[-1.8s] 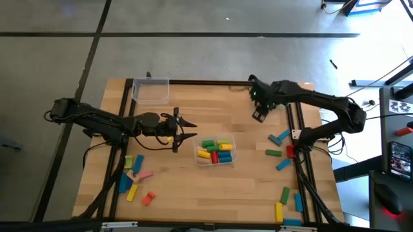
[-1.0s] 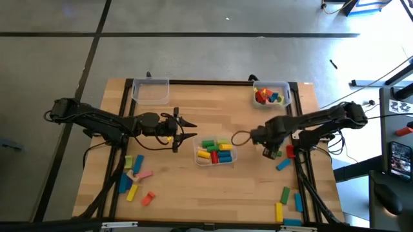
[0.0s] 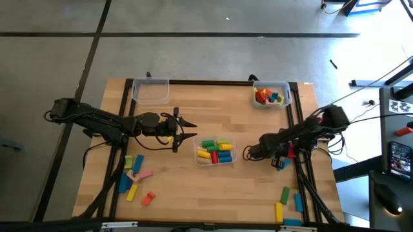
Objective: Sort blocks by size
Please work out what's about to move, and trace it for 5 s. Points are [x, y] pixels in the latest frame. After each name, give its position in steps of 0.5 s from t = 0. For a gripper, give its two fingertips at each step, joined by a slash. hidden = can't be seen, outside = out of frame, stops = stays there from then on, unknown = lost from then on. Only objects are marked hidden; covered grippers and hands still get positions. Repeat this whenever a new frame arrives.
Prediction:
red arch block: [290, 151] [290, 151] [290, 151] [290, 151] [290, 151] [290, 151] [290, 151] [291, 151] [291, 152] [285, 151] [279, 148]
robot's right gripper: [286, 151]/[286, 151] [292, 150]/[292, 150] [291, 151]/[291, 151] [281, 154]/[281, 154] [286, 151]/[286, 150] [286, 147]/[287, 146] [288, 150]/[289, 144] [292, 151]/[292, 145] [293, 148]/[292, 147] [286, 147]/[286, 146] [280, 144]/[280, 143]

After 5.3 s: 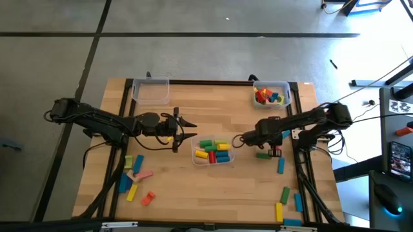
red arch block: [276, 146] [273, 130] [267, 111] [264, 94] [272, 92] [280, 97] hidden [281, 98] stops
robot's left gripper: [197, 127]/[197, 134] [197, 127]/[197, 134] [197, 127]/[197, 134] [197, 127]/[197, 134] [197, 127]/[197, 134] [197, 127]/[197, 134] [197, 127]/[197, 134] [196, 131]/[196, 138] [192, 142]/[192, 149] [177, 152]/[178, 159] [152, 175]/[152, 181]
robot's right gripper: [278, 139]/[278, 138] [277, 122]/[277, 120] [270, 103]/[271, 102] [273, 88]/[274, 87] [274, 87]/[277, 85] [265, 91]/[271, 88] [237, 110]/[241, 104] [226, 137]/[228, 129] [226, 146]/[226, 138] [228, 150]/[227, 142] [226, 149]/[226, 141]

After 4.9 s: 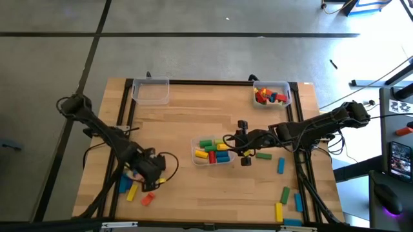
tan wooden arch block: [133, 177] hidden hidden hidden hidden hidden hidden hidden [210, 153] [214, 151] [214, 151]
robot's left gripper: [158, 171]/[158, 178] [138, 177]/[138, 184] [133, 174]/[132, 181] [137, 174]/[136, 180] [137, 178]/[137, 180] [149, 180]/[149, 182] [178, 172]/[178, 174] [201, 163]/[200, 167] [211, 155]/[211, 157] [216, 152]/[216, 155] [215, 152]/[215, 155]
robot's right gripper: [227, 149]/[226, 141] [227, 149]/[226, 141] [227, 149]/[226, 141] [227, 149]/[226, 141] [227, 149]/[226, 141] [226, 149]/[227, 141] [225, 149]/[225, 141] [219, 156]/[218, 145] [209, 166]/[206, 149] [208, 163]/[206, 149] [207, 160]/[206, 152]

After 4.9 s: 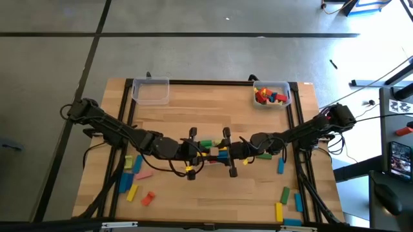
robot's left gripper: [215, 152]/[215, 155] [215, 152]/[215, 155] [216, 152]/[216, 155] [216, 153]/[216, 156] [216, 153]/[216, 156] [216, 153]/[216, 156] [214, 151]/[214, 159] [192, 153]/[192, 160] [187, 156]/[187, 163] stops
robot's right gripper: [207, 160]/[206, 153] [208, 163]/[206, 151] [207, 158]/[206, 147] [208, 161]/[206, 146] [209, 164]/[206, 149] [208, 159]/[207, 152] [208, 159]/[207, 151] [210, 154]/[209, 147] [231, 124]/[234, 117] [251, 96]/[256, 92] [263, 90]/[268, 87]

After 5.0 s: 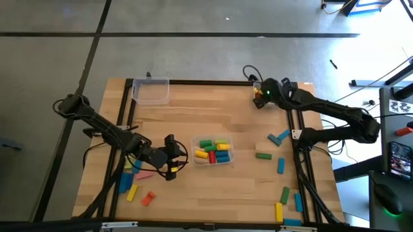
orange arch block: [148, 198] [148, 198] [148, 198] [148, 198] [148, 198] hidden hidden hidden [166, 193] [182, 170] [194, 154]
robot's left gripper: [188, 155]/[188, 162] [188, 155]/[188, 162] [188, 155]/[188, 162] [175, 162]/[175, 168] [159, 173]/[159, 179] [158, 189]/[155, 196] [155, 191]/[152, 197] [154, 194]/[153, 196] [164, 191]/[164, 192] [186, 162]/[185, 164] [198, 148]/[198, 150]
robot's right gripper: [263, 90]/[268, 87] [267, 92]/[272, 89] [262, 95]/[271, 90] [243, 113]/[250, 105] [233, 129]/[238, 119] [232, 134]/[237, 123] [231, 134]/[236, 124] [231, 134]/[236, 124] [228, 135]/[233, 125] [220, 137]/[224, 127] [207, 146]/[209, 136]

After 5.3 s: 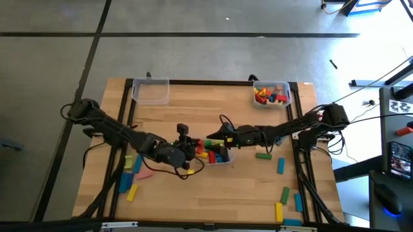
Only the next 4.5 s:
orange arch block: [199, 147] [201, 141] [204, 140] [204, 141] [203, 141] [215, 131] [239, 108] [261, 88] hidden [272, 97]
robot's left gripper: [200, 140]/[200, 141] [201, 134]/[202, 136] [205, 132]/[205, 134] [205, 135]/[205, 137] [205, 136]/[206, 141] [184, 142]/[186, 150] [174, 142]/[176, 150] stops
robot's right gripper: [205, 147]/[206, 137] [204, 141]/[207, 132] [202, 141]/[205, 133] [202, 141]/[203, 138] [202, 142]/[203, 139] [214, 130]/[215, 127] [242, 101]/[244, 99] [263, 88]/[265, 86] [271, 85]/[273, 84] [271, 88]/[277, 86]

